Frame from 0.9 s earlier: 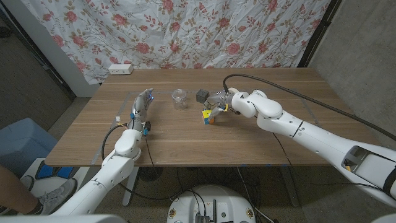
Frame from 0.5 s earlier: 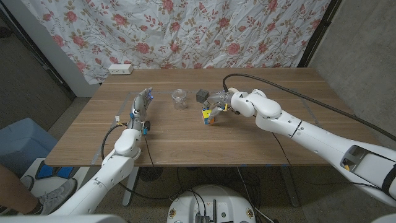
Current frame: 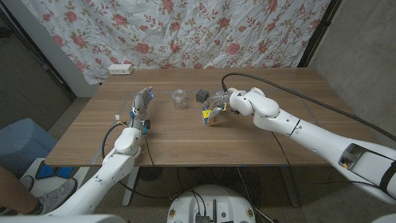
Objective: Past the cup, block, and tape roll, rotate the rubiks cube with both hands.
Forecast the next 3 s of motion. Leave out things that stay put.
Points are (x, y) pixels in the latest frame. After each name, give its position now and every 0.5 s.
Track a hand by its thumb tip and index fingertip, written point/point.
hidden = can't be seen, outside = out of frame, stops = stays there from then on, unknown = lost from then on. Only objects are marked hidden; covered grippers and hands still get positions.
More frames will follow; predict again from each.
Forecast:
right robot hand: (209, 120)/(203, 108) (208, 120)/(202, 107) (205, 119)/(202, 105) (204, 115)/(203, 100) (204, 104)/(205, 92) (205, 93)/(207, 84) (211, 83)/(214, 77)

